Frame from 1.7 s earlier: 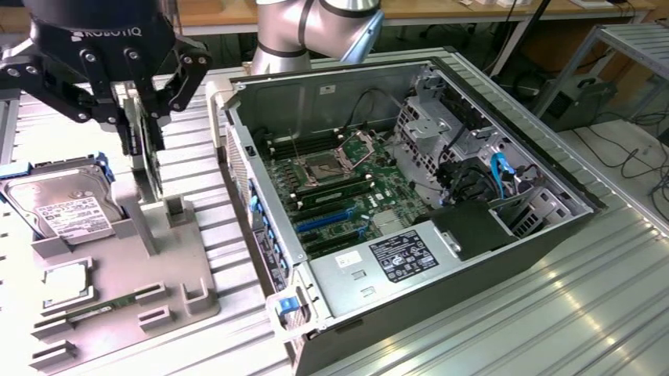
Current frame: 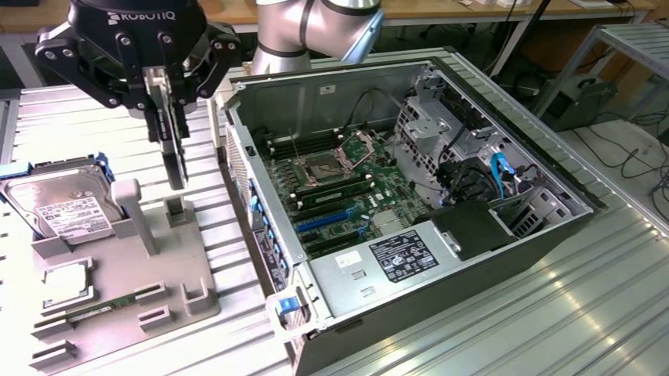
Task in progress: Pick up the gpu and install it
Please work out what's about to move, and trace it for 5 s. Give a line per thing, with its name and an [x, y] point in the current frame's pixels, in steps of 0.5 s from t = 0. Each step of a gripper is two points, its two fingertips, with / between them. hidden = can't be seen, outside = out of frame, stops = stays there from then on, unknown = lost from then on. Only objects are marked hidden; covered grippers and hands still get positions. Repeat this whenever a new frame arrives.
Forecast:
graphics card: [167, 132] [172, 131] [177, 131] [183, 129] [189, 128] [193, 127] [198, 127] [202, 126] [206, 126] [210, 125] [213, 125]
gripper: [182, 134]/[161, 137] [186, 134]/[166, 136] [191, 133]/[171, 136] [195, 132]/[175, 135] [201, 131]/[181, 134] [205, 130]/[185, 133] [209, 130]/[190, 132] [214, 129]/[195, 132] [217, 129]/[198, 132] stops

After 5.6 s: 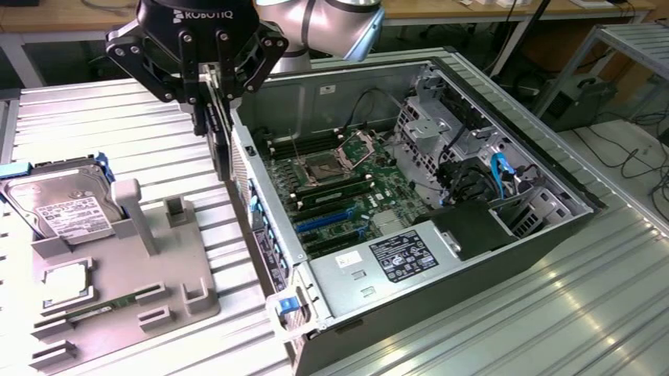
graphics card: [216, 124] [219, 124] [222, 123] [224, 123] [225, 123] [229, 123] [233, 123] [236, 122] [241, 122] [246, 121] [250, 121]
gripper: [224, 128]/[205, 131] [227, 128]/[208, 131] [229, 128]/[211, 130] [231, 128]/[212, 130] [232, 127]/[214, 130] [235, 127]/[217, 130] [238, 127]/[220, 129] [242, 126]/[224, 129] [245, 126]/[227, 128] [250, 125]/[232, 127] [255, 124]/[238, 127]

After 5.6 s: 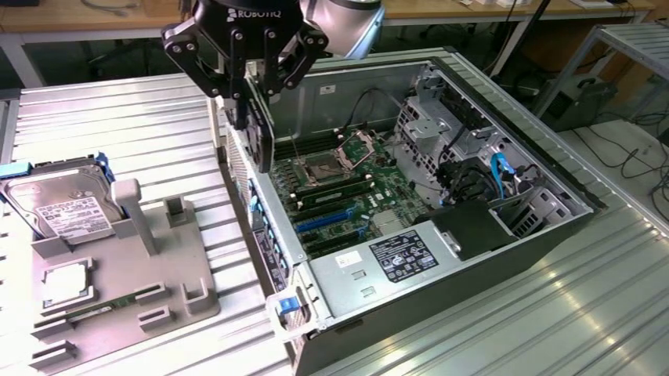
graphics card: [256, 120] [261, 119] [264, 119] [268, 118] [271, 118] [273, 118] [277, 117] [280, 117] [282, 117] [286, 116] [288, 116]
gripper: [261, 123]/[243, 126] [265, 123]/[248, 125] [268, 122]/[251, 125] [271, 122]/[254, 124] [274, 121]/[257, 124] [276, 121]/[260, 123] [280, 120]/[264, 123] [283, 120]/[267, 123] [285, 120]/[269, 123] [288, 120]/[272, 122] [291, 120]/[275, 122]

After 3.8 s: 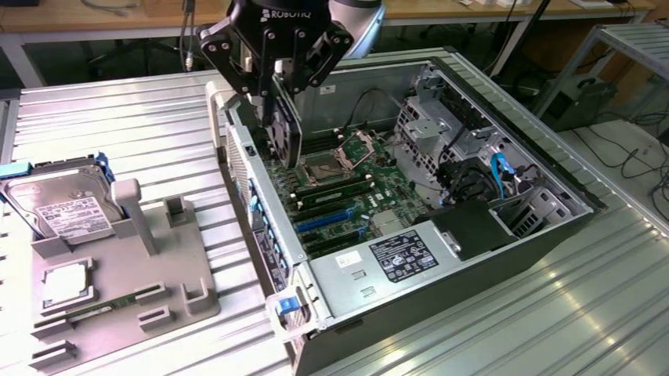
graphics card: [281, 117] [284, 116] [287, 116] [290, 116] [292, 116] [295, 116] [298, 117] [301, 117] [304, 118] stops
gripper: [284, 120]/[268, 123] [287, 120]/[271, 122] [290, 120]/[274, 122] [292, 120]/[276, 122] [295, 120]/[279, 122] [297, 120]/[281, 122] [300, 120]/[284, 122] [303, 120]/[288, 123] [305, 122]/[290, 124] stops

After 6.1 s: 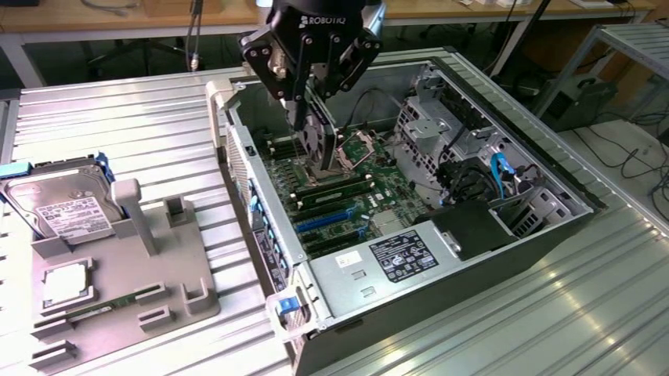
graphics card: [314, 120] [317, 121] [321, 122] [324, 122] [329, 122] [334, 121] [339, 121] [347, 119] [352, 117] [355, 115] [357, 112]
gripper: [315, 125]/[299, 128] [318, 126]/[303, 128] [321, 127]/[305, 130] [323, 129]/[308, 131] [326, 129]/[311, 131] [331, 128]/[316, 131] [339, 127]/[324, 129] [347, 123]/[333, 125] [352, 122]/[338, 124] [354, 121]/[340, 123] [355, 118]/[341, 119]

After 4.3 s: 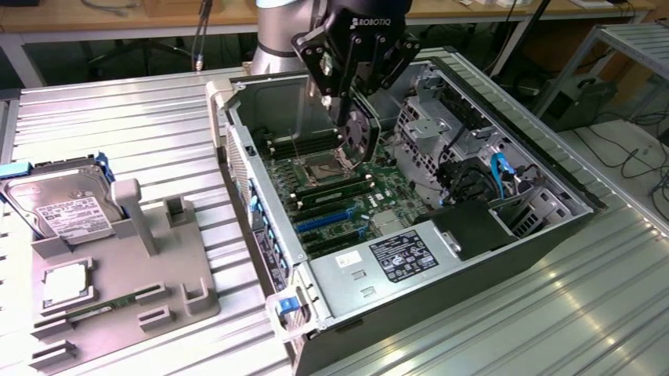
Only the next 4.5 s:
graphics card: [354, 116] [356, 113] [359, 111] [364, 109] [369, 107] [374, 106] [377, 106] [383, 105] [388, 104] [393, 102]
gripper: [354, 121]/[340, 123] [355, 119]/[341, 121] [357, 117]/[343, 119] [362, 115]/[349, 117] [367, 113]/[354, 115] [372, 112]/[359, 114] [375, 111]/[362, 113] [379, 110]/[367, 112] [386, 109]/[374, 111] [389, 109]/[377, 111]

